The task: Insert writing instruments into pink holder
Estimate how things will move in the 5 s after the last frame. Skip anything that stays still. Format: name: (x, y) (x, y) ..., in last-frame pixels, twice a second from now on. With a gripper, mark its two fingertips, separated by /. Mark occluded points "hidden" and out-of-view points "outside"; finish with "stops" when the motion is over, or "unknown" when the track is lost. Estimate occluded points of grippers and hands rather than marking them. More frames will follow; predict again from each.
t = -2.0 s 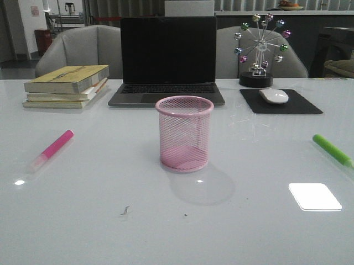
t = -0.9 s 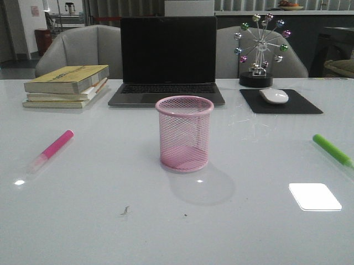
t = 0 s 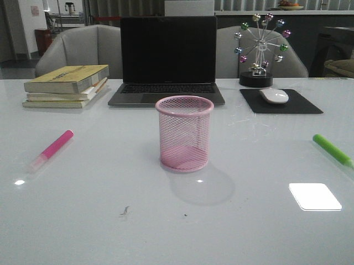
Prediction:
green highlighter pen: (335, 152) (335, 152) (335, 152) (335, 152) (335, 152) (335, 152) (334, 153) (304, 125) (253, 78) (209, 46) (189, 77)
robot's right gripper: outside outside outside outside (331, 103)/outside (322, 157)/(353, 157) (322, 161)/(344, 161) (317, 149)/(334, 149) (270, 14)/(286, 14) (191, 28)/(207, 28) (180, 70)/(195, 69)

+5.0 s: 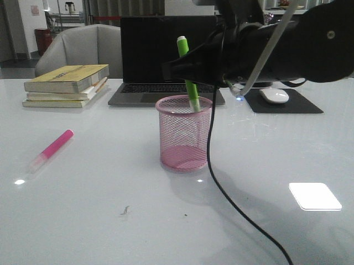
green highlighter pen: (189, 76) (181, 111) (183, 124) (186, 124) stops
pink highlighter pen: (50, 151) (50, 151) (50, 151) (50, 151) (50, 151) (50, 151) (50, 151) (50, 151) (48, 151) (52, 130) (72, 78)
robot's left gripper: outside outside outside outside outside outside (24, 66)/(43, 67) (43, 112)/(60, 114) (47, 140)/(64, 141) (50, 148)/(65, 149) (71, 143)/(81, 144)
robot's right gripper: (180, 70)/(195, 69) (177, 69)/(197, 68) (244, 2)/(268, 2) outside outside outside stops

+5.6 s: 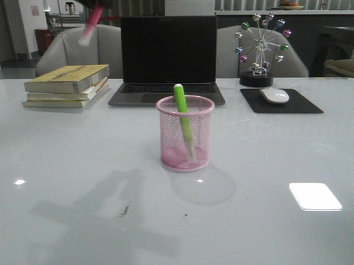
green highlighter pen: (186, 124) (186, 124) (186, 124) (183, 123) (177, 120) (180, 120) stops
pink highlighter pen: (96, 14) (133, 36) (171, 58) (192, 86) (186, 123) stops
robot's left gripper: (105, 2)/(115, 1) outside (183, 44)/(195, 43) (198, 56)/(211, 56) (189, 42)/(213, 41) outside outside outside outside stops

